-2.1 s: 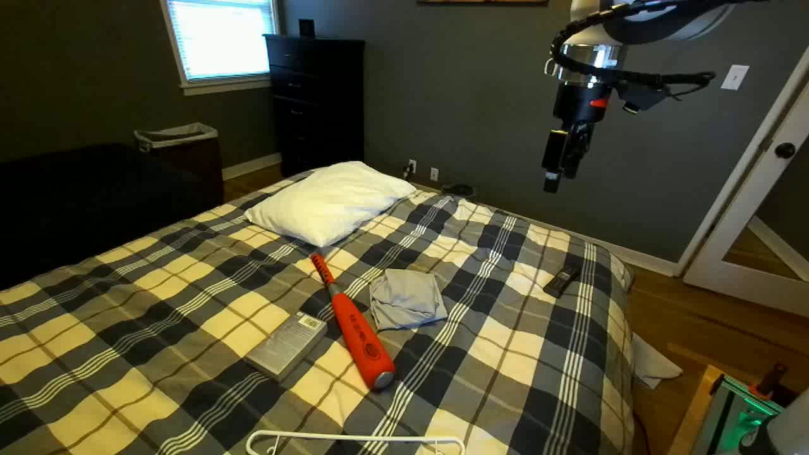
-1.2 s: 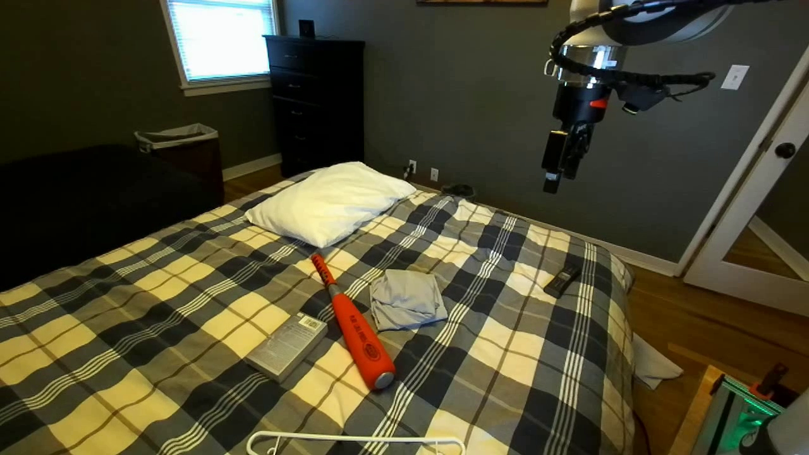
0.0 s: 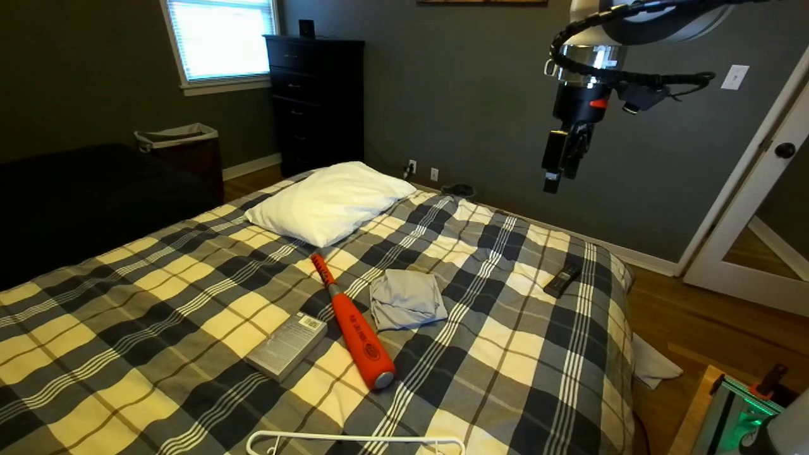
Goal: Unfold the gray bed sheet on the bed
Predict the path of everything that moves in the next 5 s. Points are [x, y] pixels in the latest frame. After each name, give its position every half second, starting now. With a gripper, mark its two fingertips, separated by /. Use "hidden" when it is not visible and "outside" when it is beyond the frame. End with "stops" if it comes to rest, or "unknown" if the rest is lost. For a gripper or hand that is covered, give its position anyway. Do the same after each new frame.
gripper: [569, 178]/[552, 192] [569, 178]/[552, 192] [563, 186]/[547, 200] [532, 224]/[515, 248] [519, 247]/[501, 270] [498, 248]/[481, 272] [493, 251]/[475, 274] [454, 290]/[440, 316] [449, 296]/[435, 322] [429, 300]/[423, 331] [417, 294]/[412, 325]

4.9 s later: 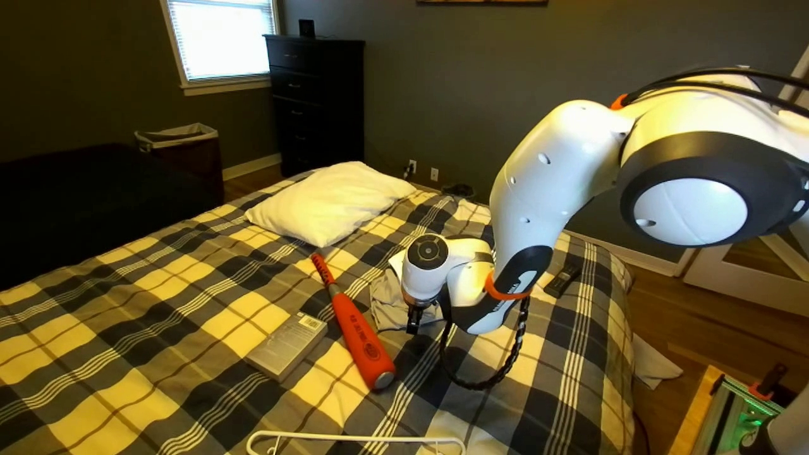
gripper: [417, 294]/[412, 326] [408, 295]/[406, 328] [398, 313]/[398, 334] [397, 311]/[396, 335] [397, 314]/[396, 329] [391, 316]/[391, 318] [393, 289]/[392, 291] [395, 294]/[394, 296] [390, 318]/[390, 320] [392, 320]/[391, 324] [398, 292]/[397, 293]

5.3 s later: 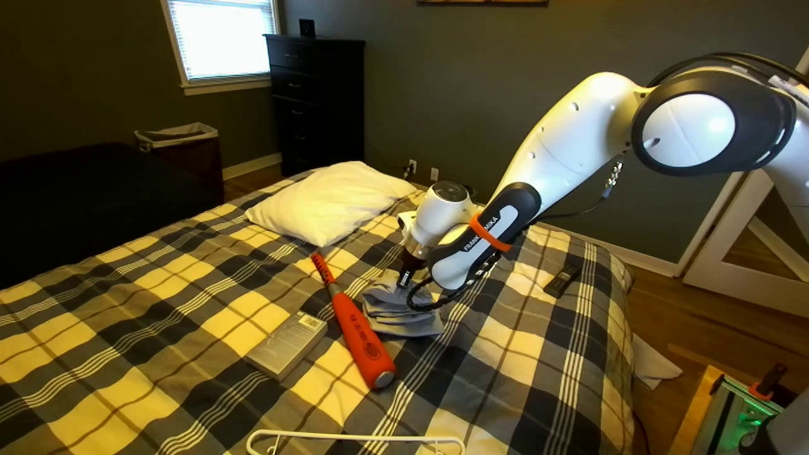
gray bed sheet: [402, 306] [402, 299] stops
gripper: [400, 285]/[400, 286] [401, 249]/[400, 250] [408, 234]/[406, 235] [420, 215]/[407, 225] [425, 218]/[405, 231] [421, 251]/[406, 270] [407, 258]/[398, 283] [401, 258]/[396, 285] [393, 266]/[389, 294] [373, 272]/[373, 302] [370, 282]/[370, 304]

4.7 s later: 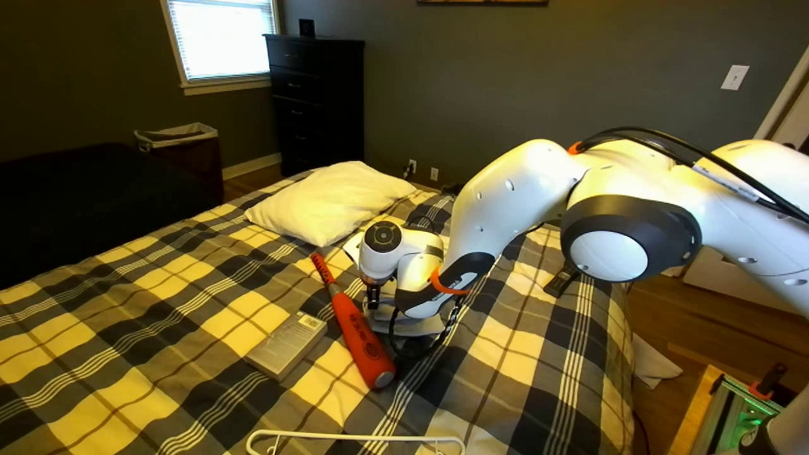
gray bed sheet: [401, 294] [401, 294] [401, 294] [401, 294] [402, 294] [404, 292] [409, 292] [427, 296] [443, 299] stops
gripper: [371, 274]/[371, 302] [369, 284]/[369, 307] [366, 289]/[366, 302] [372, 283]/[372, 284] [400, 243]/[399, 244] [415, 238]/[415, 238] [441, 233]/[440, 233] [498, 254]/[497, 255] [532, 255]/[523, 271] [505, 240]/[489, 266] [503, 241]/[489, 268]

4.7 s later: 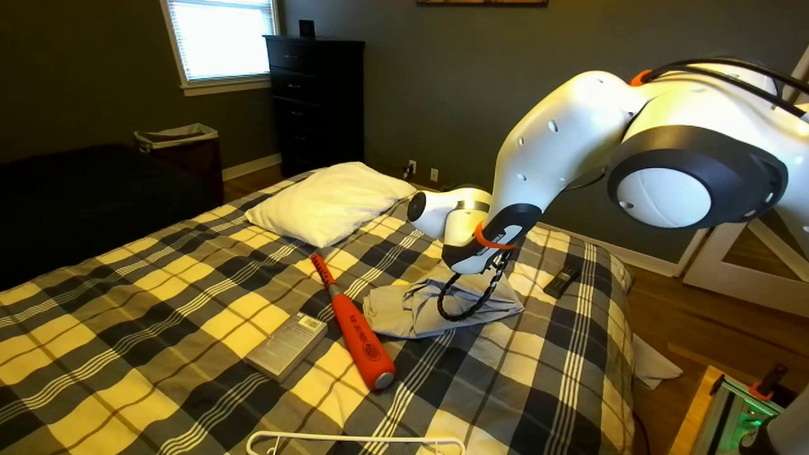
gripper: [504, 239]/[488, 265] [506, 246]/[494, 273] [502, 255]/[492, 282] [500, 256]/[491, 282] [519, 260]/[511, 283] [514, 274]/[505, 297] [508, 283]/[501, 296] [507, 289]/[501, 302] [502, 298]/[502, 299] [476, 287]/[476, 287] [437, 284]/[437, 284]

